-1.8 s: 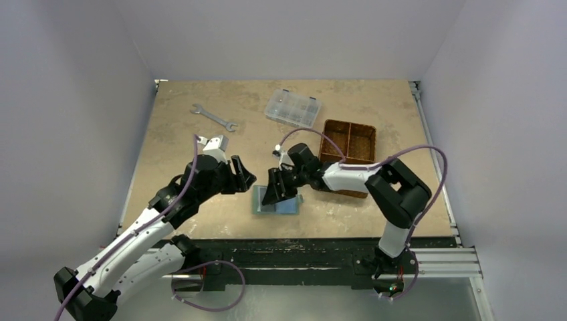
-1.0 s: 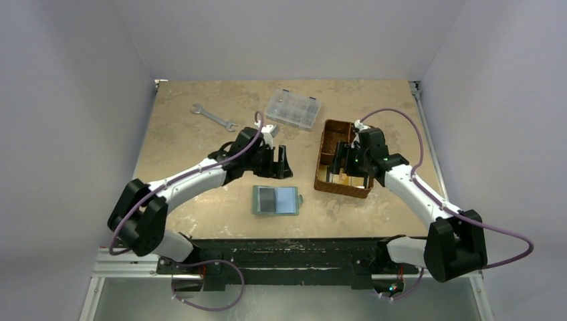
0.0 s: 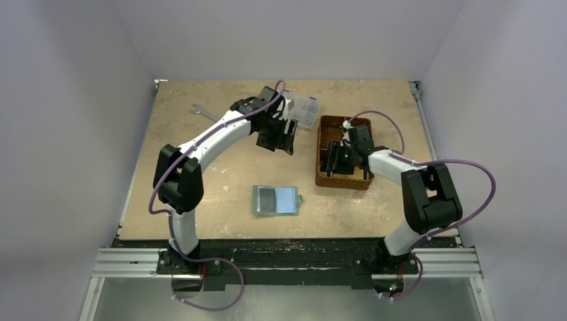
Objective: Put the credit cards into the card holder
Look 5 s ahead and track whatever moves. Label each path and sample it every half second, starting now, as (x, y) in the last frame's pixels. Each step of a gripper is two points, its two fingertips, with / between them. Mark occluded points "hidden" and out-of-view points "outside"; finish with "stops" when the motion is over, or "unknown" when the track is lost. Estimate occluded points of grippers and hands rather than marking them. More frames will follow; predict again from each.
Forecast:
orange card with black stripe: (337, 169) (329, 166) (326, 165) (325, 164) (325, 158) (328, 151) (330, 149) (332, 147) (331, 146) (330, 142) (329, 139)
robot's left gripper: (276, 150)/(292, 153) (280, 155)/(293, 157) (280, 158)/(294, 160) (280, 159)/(293, 161) (284, 158)/(298, 159) (306, 147)/(315, 144) (320, 156)/(325, 154) (326, 152)/(326, 151) (325, 147)/(325, 147) (323, 145)/(323, 145) (321, 143)/(321, 143)
robot's right gripper: (322, 169)/(334, 171) (316, 167)/(324, 169) (310, 159)/(316, 161) (312, 160)/(314, 161) (323, 156)/(323, 156) (337, 152)/(337, 152) (335, 152)/(335, 152) (338, 148)/(338, 148) (336, 152)/(338, 153) stops

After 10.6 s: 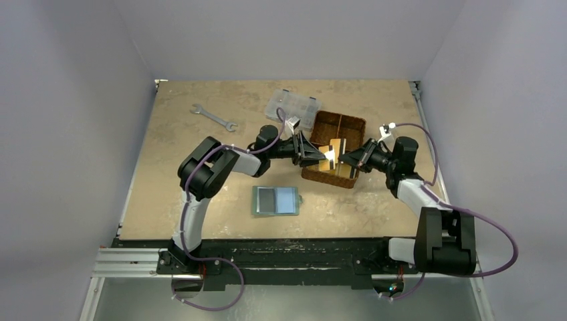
orange card with black stripe: (338, 152) (352, 147) (302, 168) (283, 193) (283, 200) (283, 202) stops
robot's left gripper: (324, 160)/(325, 157) (317, 152)/(328, 147) (275, 162)/(283, 161) (267, 196)/(269, 196) (262, 199)/(262, 199) stops
robot's right gripper: (340, 157)/(340, 157) (353, 154)/(353, 154) (303, 178)/(303, 178) (287, 196)/(287, 196) (290, 202)/(290, 202) (290, 205)/(290, 205) (291, 205)/(291, 205) (290, 203)/(290, 203) (290, 207)/(290, 207) stops

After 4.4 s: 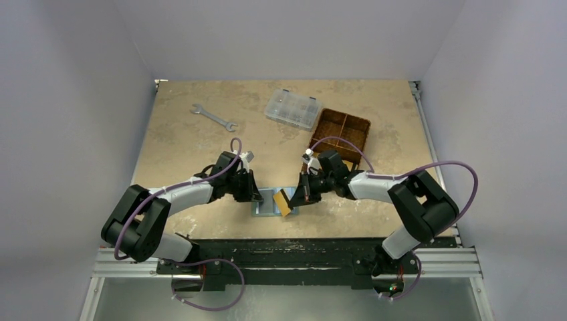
orange card with black stripe: (283, 203) (282, 205) (279, 203) (276, 200) (273, 197) (272, 195) (269, 192) stops
robot's right gripper: (289, 206)/(289, 206) (288, 207)/(288, 207) (284, 206)/(284, 206) (280, 202)/(280, 202) (280, 200)/(280, 200) (278, 197)/(278, 197) stops

